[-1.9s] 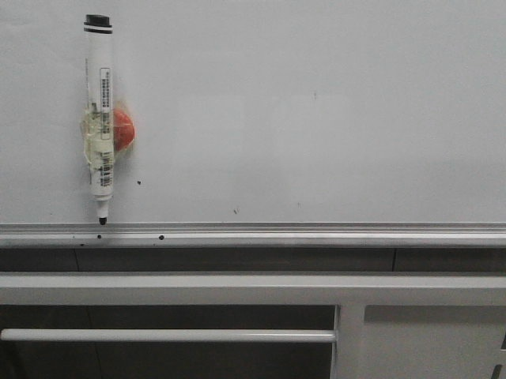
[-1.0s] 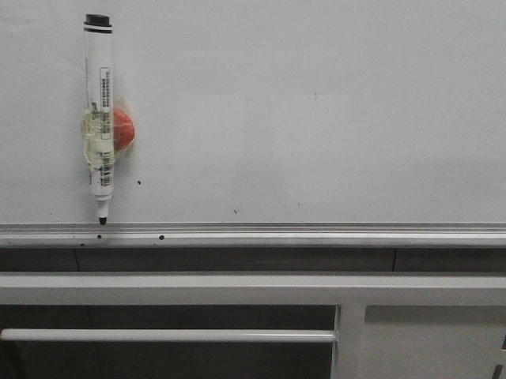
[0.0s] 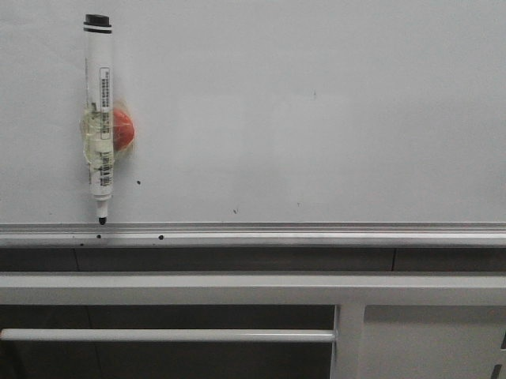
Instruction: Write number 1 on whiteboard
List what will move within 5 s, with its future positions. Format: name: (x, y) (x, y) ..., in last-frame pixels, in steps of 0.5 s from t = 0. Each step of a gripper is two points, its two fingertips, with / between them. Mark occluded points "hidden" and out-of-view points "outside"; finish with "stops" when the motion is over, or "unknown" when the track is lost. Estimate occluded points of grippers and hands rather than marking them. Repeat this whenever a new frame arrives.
white marker with taped red magnet: (101, 120) (101, 120) (101, 120) (101, 120) (101, 120) (101, 120) (101, 120) (101, 120) (101, 120) (101, 120) (99, 131)
left gripper: outside outside outside outside outside outside (43, 164)/(0, 193) (77, 173)/(20, 204) (108, 177)/(69, 210) (134, 171)/(106, 199) (139, 182)/(121, 211)

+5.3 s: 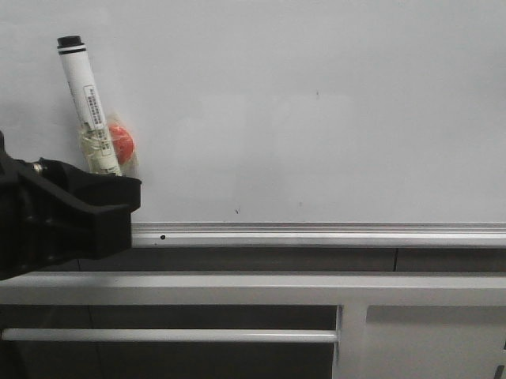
white marker with taped red magnet: (98, 140) (199, 146) (230, 145) (261, 145) (281, 141) (285, 136) (284, 136) (285, 139) (401, 73) (487, 65) (503, 56)
left gripper: (140, 193)/(130, 226) (218, 212)/(224, 222) (225, 196)/(230, 215) (231, 181)/(236, 208) (237, 169)/(243, 201) (241, 164)/(249, 196) (241, 158)/(248, 206) (222, 132)/(229, 216) (154, 122)/(161, 171) (133, 132)/(138, 152) (157, 105)/(163, 120)
right gripper: outside outside outside outside (321, 106)/(326, 94) (297, 120)/(303, 108) (299, 117)/(305, 106) (307, 114)/(312, 104) outside outside outside

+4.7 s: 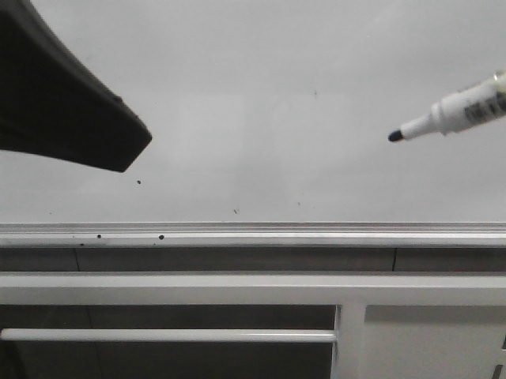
white marker with taped red magnet: (504, 82) (501, 39) (467, 37) (441, 30) (428, 15) (415, 0) (389, 61) (355, 136) (339, 143) (308, 122) (276, 115)
left gripper: (138, 138)/(142, 154) (170, 83)/(177, 98) (117, 110)/(121, 120) (85, 122)/(86, 128) (83, 110)/(85, 116) (81, 98)/(83, 104) (81, 98)/(83, 104) (86, 99)/(88, 106) (139, 137)/(161, 198) (179, 152)/(205, 227) (192, 149)/(218, 223)
right gripper: outside outside outside outside outside outside (417, 60)/(423, 51) (391, 123)/(396, 115) (379, 116)/(383, 108) (341, 84)/(346, 77) (302, 74)/(308, 67)

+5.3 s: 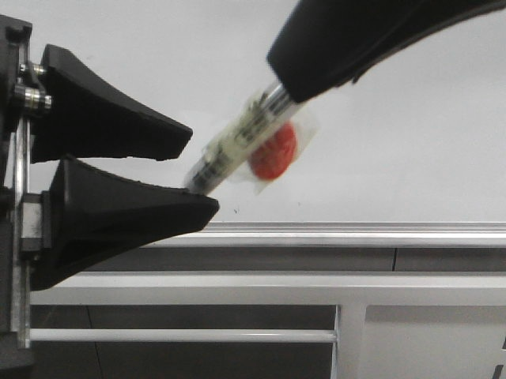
white marker with taped red magnet: (258, 122) (234, 125) (233, 119) (209, 79) (111, 45) (47, 63) (68, 107) (98, 143) (92, 134) (100, 141) (102, 140)
left gripper: (187, 142)/(213, 213) (190, 140)/(215, 201) (192, 153)/(212, 189) (182, 135)/(197, 159) (123, 117)/(132, 125) (76, 137)/(53, 163) (95, 176)/(83, 219) (123, 207)/(131, 259) (121, 194)/(137, 235) (129, 199)/(146, 246) (132, 199)/(148, 246)
right gripper: (283, 81)/(289, 74) (252, 88)/(258, 81) (250, 77)/(256, 71) (176, 0)/(229, 0) outside outside outside outside outside outside outside

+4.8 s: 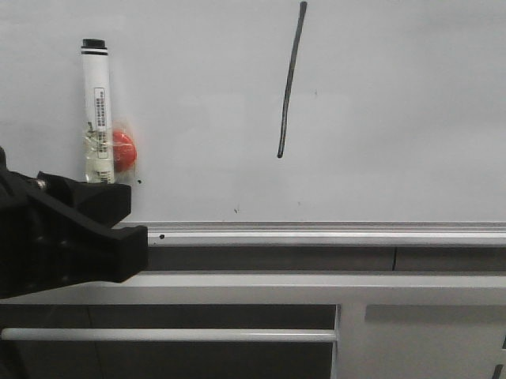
white marker with taped red magnet: (100, 141) (104, 139) (113, 142) stops
left gripper: (130, 200)/(147, 246) (134, 197)/(150, 245) (147, 195)/(150, 242) (121, 192)/(101, 247) (59, 181)/(18, 233) outside (2, 99)/(0, 142) (12, 89)/(0, 131) outside outside outside

